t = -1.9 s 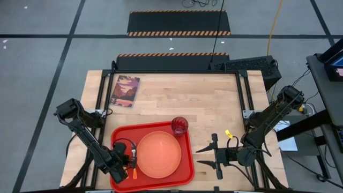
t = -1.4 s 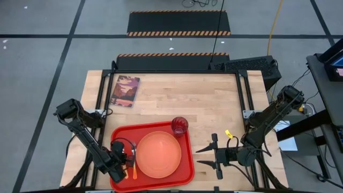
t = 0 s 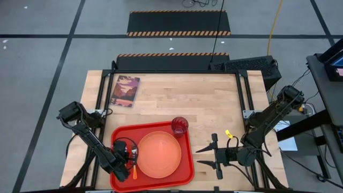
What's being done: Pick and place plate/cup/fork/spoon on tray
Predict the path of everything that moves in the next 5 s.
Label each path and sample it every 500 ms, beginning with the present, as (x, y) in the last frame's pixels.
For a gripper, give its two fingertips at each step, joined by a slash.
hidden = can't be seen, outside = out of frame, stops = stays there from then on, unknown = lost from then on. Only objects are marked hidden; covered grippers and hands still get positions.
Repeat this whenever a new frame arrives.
robot's left gripper: (123, 155)/(126, 155) (122, 151)/(125, 152) (140, 140)/(142, 142) (148, 178)/(148, 179) (152, 166)/(152, 166) (146, 131)/(146, 132) (141, 119)/(141, 119) (142, 114)/(142, 114) stops
robot's right gripper: (197, 161)/(196, 153) (197, 161)/(196, 153) (201, 163)/(200, 154) (202, 159)/(201, 153) (201, 150)/(201, 150) (208, 139)/(208, 139) (211, 128)/(211, 128) (211, 125)/(211, 125) (210, 123)/(210, 123) (211, 122)/(211, 122) (215, 120)/(215, 120)

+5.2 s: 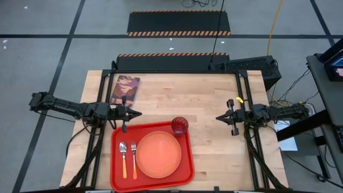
robot's left gripper: (142, 114)/(142, 114) (142, 113)/(142, 114) (142, 116)/(142, 117) (141, 120)/(141, 121) (139, 118)/(139, 119) (136, 114)/(136, 115) stops

